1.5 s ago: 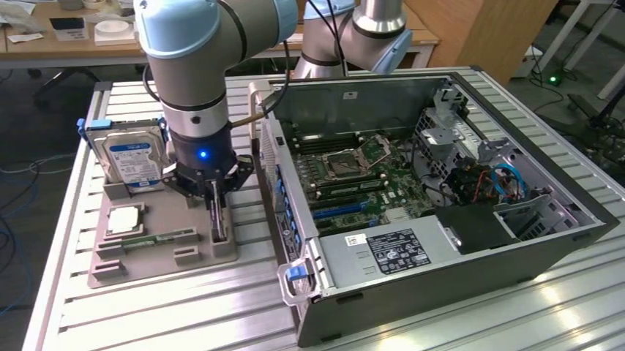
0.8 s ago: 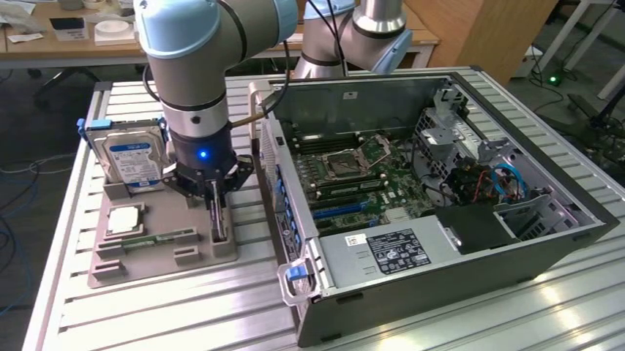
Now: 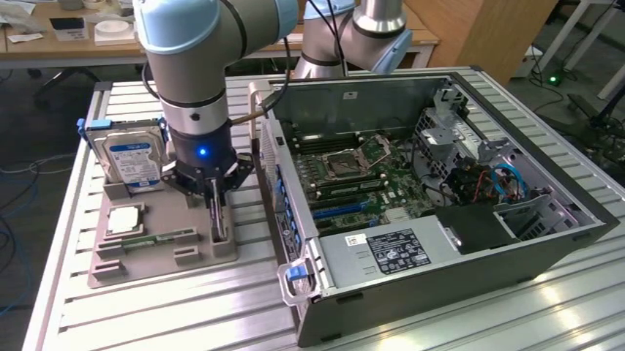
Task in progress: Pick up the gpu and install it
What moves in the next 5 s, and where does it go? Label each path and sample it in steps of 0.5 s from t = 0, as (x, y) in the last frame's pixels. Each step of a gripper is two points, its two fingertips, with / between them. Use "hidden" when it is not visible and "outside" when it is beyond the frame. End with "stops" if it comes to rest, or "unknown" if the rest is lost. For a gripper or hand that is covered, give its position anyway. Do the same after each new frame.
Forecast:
graphics card: (216, 198) (214, 190) (212, 182) (210, 173) (208, 165) (205, 154) (203, 143) (201, 130) (199, 116) (203, 109) (210, 104)
gripper: (221, 203)/(210, 204) (220, 197)/(209, 198) (219, 188)/(207, 190) (217, 178)/(205, 180) (216, 168)/(203, 170) (214, 158)/(201, 159) (213, 146)/(199, 147) (211, 134)/(197, 135) (209, 120)/(194, 122) (207, 107)/(192, 108) (207, 107)/(192, 108)

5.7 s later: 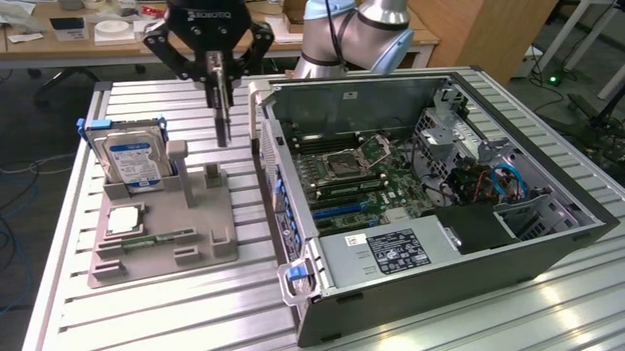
graphics card: (219, 98) (239, 96) (258, 94) (276, 94) (293, 94) (303, 94) (313, 94) (323, 94) (330, 95) (332, 95) (337, 94)
gripper: (227, 104)/(213, 105) (245, 103)/(231, 104) (262, 102)/(248, 103) (278, 101)/(265, 101) (294, 100)/(281, 100) (307, 99)/(294, 100) (315, 99)/(303, 100) (324, 100)/(312, 101) (329, 103)/(317, 104) (329, 103)/(317, 104) (335, 103)/(322, 103)

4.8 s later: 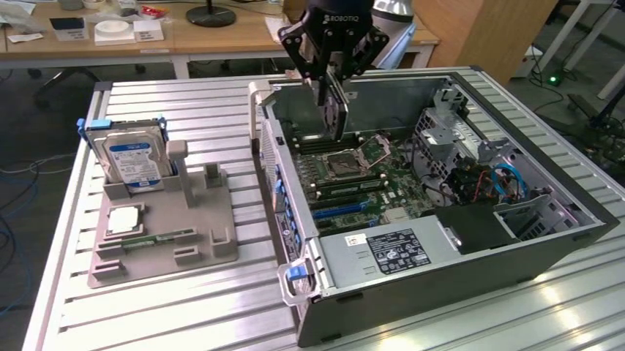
graphics card: (333, 95) (342, 94) (349, 94) (357, 93) (363, 93) (369, 93) (375, 93) (380, 93) stops
gripper: (332, 103)/(319, 104) (340, 102)/(327, 103) (348, 102)/(336, 103) (355, 102)/(343, 102) (361, 101)/(349, 102) (368, 101)/(357, 102) (378, 100)/(367, 101) stops

